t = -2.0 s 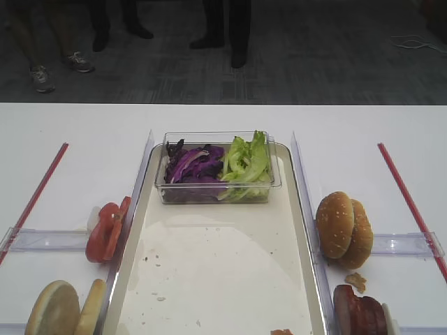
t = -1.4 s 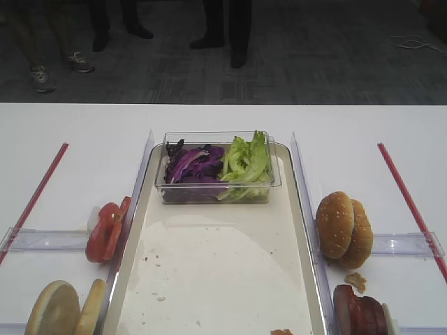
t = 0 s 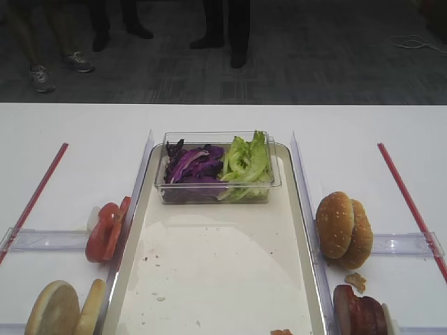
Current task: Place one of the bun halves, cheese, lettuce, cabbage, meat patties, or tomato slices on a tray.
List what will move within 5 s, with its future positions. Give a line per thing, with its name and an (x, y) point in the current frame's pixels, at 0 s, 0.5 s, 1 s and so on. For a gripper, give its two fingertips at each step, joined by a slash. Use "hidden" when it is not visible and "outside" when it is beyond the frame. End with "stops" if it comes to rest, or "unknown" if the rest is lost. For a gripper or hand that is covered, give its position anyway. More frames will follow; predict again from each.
robot's left gripper: outside outside outside outside outside outside outside outside (12, 272)/(55, 273) (40, 302)/(83, 307) (57, 307)/(98, 312)

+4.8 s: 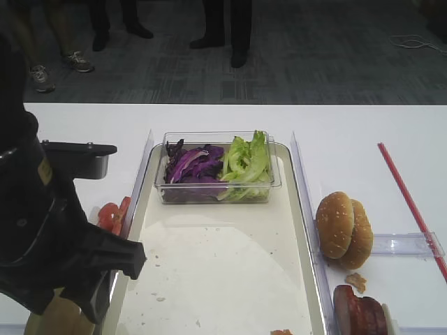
plain bottom bun half: (89, 313) (89, 313) (89, 313) (86, 315) (81, 317) (81, 315) (84, 311) (98, 303) (155, 283) (205, 278) (225, 272)
robot's left gripper: (49, 307)/(91, 312) (69, 314)/(108, 320) (72, 321)/(108, 327) (71, 322)/(84, 324) (74, 323)/(78, 324) (68, 319)/(72, 320) (61, 305)/(65, 305) (91, 300)/(94, 300) (145, 281)/(148, 281) (195, 275)/(198, 275) (217, 272)/(219, 271)

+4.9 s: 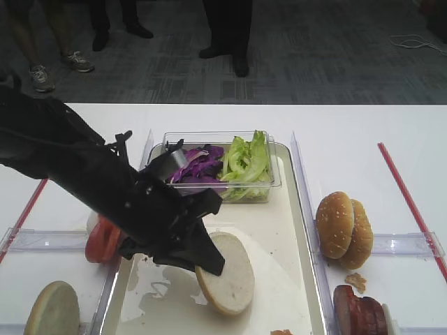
robot's left gripper: (217, 269)/(219, 268) (216, 266)/(218, 265) (214, 262)/(216, 262) (209, 265)/(216, 261) (205, 268)/(219, 260) (203, 269)/(218, 261) (198, 274)/(215, 265) (194, 268)/(211, 259) (182, 265)/(200, 258) (161, 248)/(182, 245) (154, 198)/(175, 197)

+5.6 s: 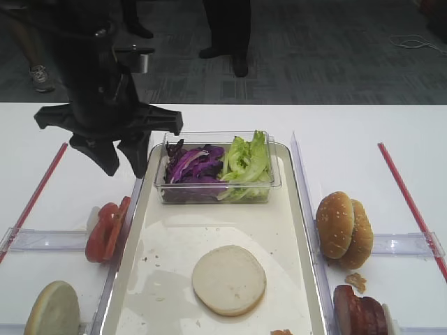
robot's left gripper: (118, 169)/(139, 171) (37, 164)/(60, 163) (17, 161)/(40, 161) outside outside outside stops

